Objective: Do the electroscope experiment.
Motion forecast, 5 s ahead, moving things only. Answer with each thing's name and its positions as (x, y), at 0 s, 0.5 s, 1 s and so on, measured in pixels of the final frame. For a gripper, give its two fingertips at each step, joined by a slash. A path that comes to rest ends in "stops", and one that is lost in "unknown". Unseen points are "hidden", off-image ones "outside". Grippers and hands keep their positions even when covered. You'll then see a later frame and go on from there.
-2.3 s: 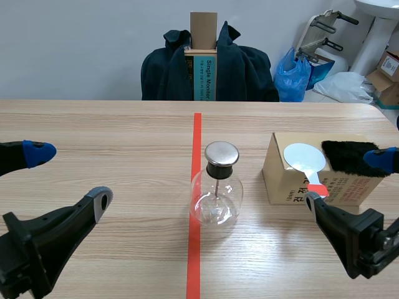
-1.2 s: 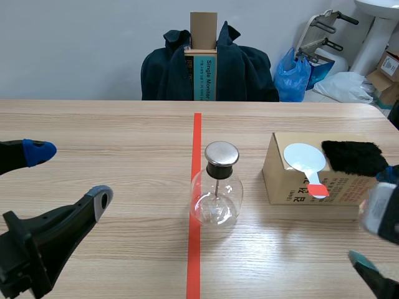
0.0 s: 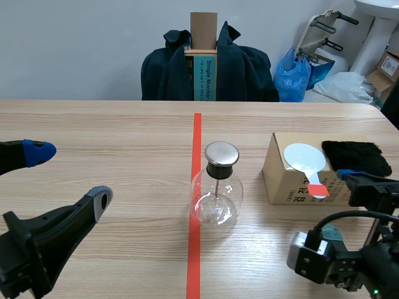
white round paddle with red-taped handle: (307, 165) (307, 165) (307, 165) (339, 118) (372, 70) (398, 32) hidden (313, 2) (297, 58) (271, 133) (244, 140)
robot's left gripper: (55, 155)/(105, 188) (55, 155)/(105, 188) (55, 155)/(105, 188) (55, 155)/(105, 188) (56, 157)/(105, 193) (98, 192)/(98, 192) (168, 200)/(168, 200) (183, 208)/(183, 208) stops
robot's right gripper: (326, 222)/(344, 173) (310, 197)/(328, 148) (311, 193)/(323, 157) (318, 176)/(318, 175) (348, 157)/(349, 156) outside outside outside (293, 117)/(294, 116) (289, 149)/(290, 148) (264, 159)/(264, 158)

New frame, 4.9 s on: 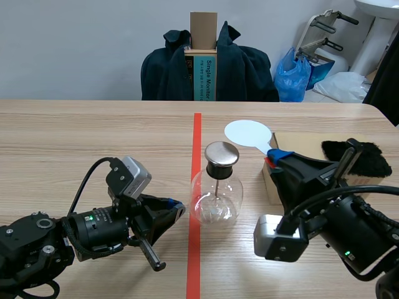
white round paddle with red-taped handle: (251, 137) (226, 150) (230, 149) (265, 135) (284, 130) (258, 136) (240, 143) (228, 149) (256, 139) (302, 122) hidden
robot's right gripper: (270, 156)/(270, 155) (249, 170)/(249, 169) (250, 169)/(251, 168) (286, 150)/(286, 149) (302, 146)/(302, 145) (278, 153)/(278, 152) (255, 166)/(256, 165) (253, 168)/(253, 167) (268, 158)/(269, 157) (317, 139)/(318, 139) outside

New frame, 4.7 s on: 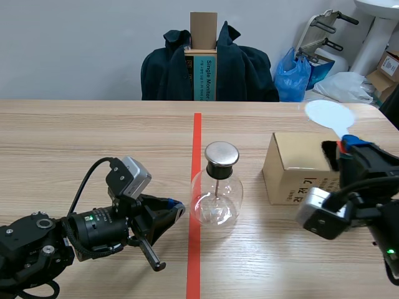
white round paddle with red-taped handle: (332, 118) hidden hidden hidden hidden (355, 176) (364, 173) (375, 169) (386, 165) (373, 164) (367, 164)
robot's left gripper: (182, 208)/(182, 208) (181, 208)/(181, 208) (128, 202)/(128, 202) (86, 173)/(116, 230) (85, 171)/(118, 229) (86, 175)/(117, 233) stops
robot's right gripper: (351, 139)/(351, 138) outside outside outside outside (368, 200)/(369, 199) (380, 177)/(381, 176) (388, 178)/(389, 177) (373, 183)/(373, 182) (362, 190)/(363, 189) (374, 189)/(374, 188)

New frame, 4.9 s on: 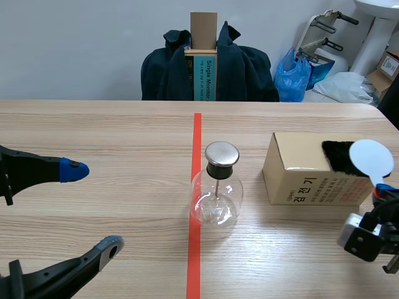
white round paddle with red-taped handle: (372, 163) (346, 165) (352, 165) (357, 165) hidden hidden hidden (372, 10) (321, 54) (253, 120) (262, 130)
robot's left gripper: (86, 175)/(117, 233) (86, 175)/(117, 233) (86, 175)/(117, 233) (86, 175)/(117, 233) (86, 175)/(117, 233) (85, 175)/(117, 233) (129, 222)/(129, 222) (176, 206)/(176, 206) (179, 203)/(179, 203) stops
robot's right gripper: (381, 189)/(381, 188) (358, 193)/(358, 192) (372, 193)/(373, 192) (362, 194)/(363, 192) (396, 204)/(397, 203) outside outside outside (308, 83)/(309, 82) (274, 144)/(274, 143) (281, 151)/(281, 150)

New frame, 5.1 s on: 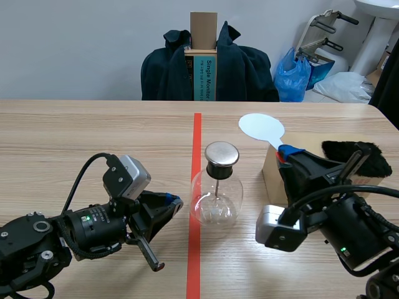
white round paddle with red-taped handle: (264, 131) (255, 133) (250, 135) (246, 137) (251, 136) (269, 132) (237, 143) (223, 152) (243, 142) (273, 132) (258, 138)
robot's right gripper: (283, 150)/(284, 149) (274, 154)/(274, 153) (252, 166)/(252, 165) (245, 172)/(245, 171) (273, 155)/(273, 155) (292, 149)/(292, 148) (258, 164)/(258, 164) (247, 173)/(247, 173) (263, 162)/(263, 161) (292, 150)/(293, 149) (279, 155)/(279, 154)

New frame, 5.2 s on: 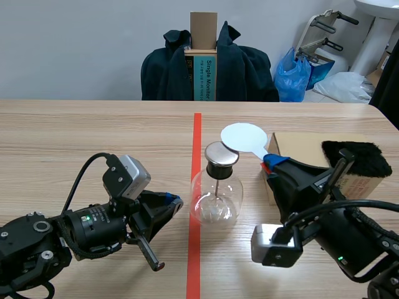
white round paddle with red-taped handle: (247, 141) (234, 148) (234, 147) (233, 148) (246, 143) (264, 135) (268, 134) (236, 147) (223, 154) (230, 152) (256, 140)
robot's right gripper: (267, 160)/(268, 160) (257, 166)/(258, 166) (257, 167)/(257, 166) (256, 167)/(256, 167) (257, 167)/(257, 166) (291, 151)/(292, 150) (292, 151)/(292, 150) (256, 167)/(256, 167) (246, 175)/(246, 175) (246, 174)/(246, 174) (275, 156)/(275, 155)

